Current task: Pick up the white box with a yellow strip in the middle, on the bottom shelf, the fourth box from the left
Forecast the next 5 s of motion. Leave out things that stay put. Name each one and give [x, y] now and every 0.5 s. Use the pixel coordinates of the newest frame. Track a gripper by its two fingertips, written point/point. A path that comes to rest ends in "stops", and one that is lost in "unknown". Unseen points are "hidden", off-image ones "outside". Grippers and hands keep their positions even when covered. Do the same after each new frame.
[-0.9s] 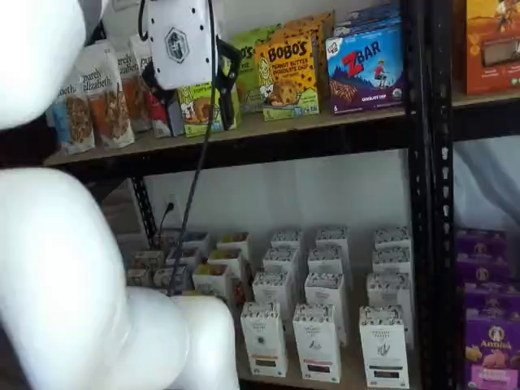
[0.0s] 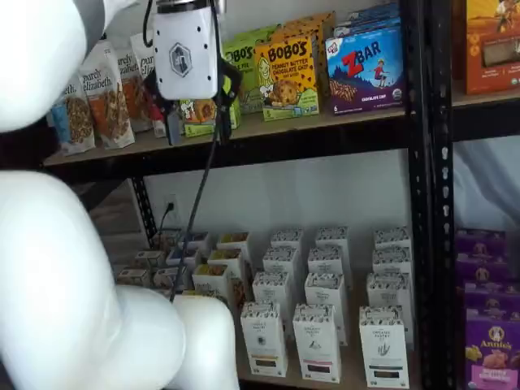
gripper: [176, 133]/[223, 134] [188, 155]/[233, 152] [197, 179]/[240, 177] [201, 195]/[242, 194] [206, 199]/[245, 197] [204, 214]/[242, 214] [212, 230]/[248, 231] [220, 248]/[255, 249] [227, 261]/[260, 262] [228, 273]/[261, 275] [232, 280]/[264, 282]

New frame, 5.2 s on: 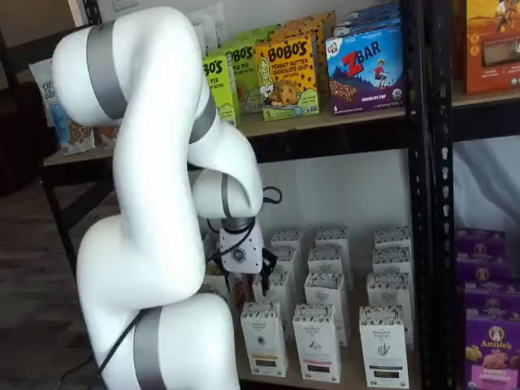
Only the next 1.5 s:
gripper: [233, 281]/[265, 284] [236, 286]/[267, 288] [241, 291]/[271, 292] [243, 293]/[272, 295]

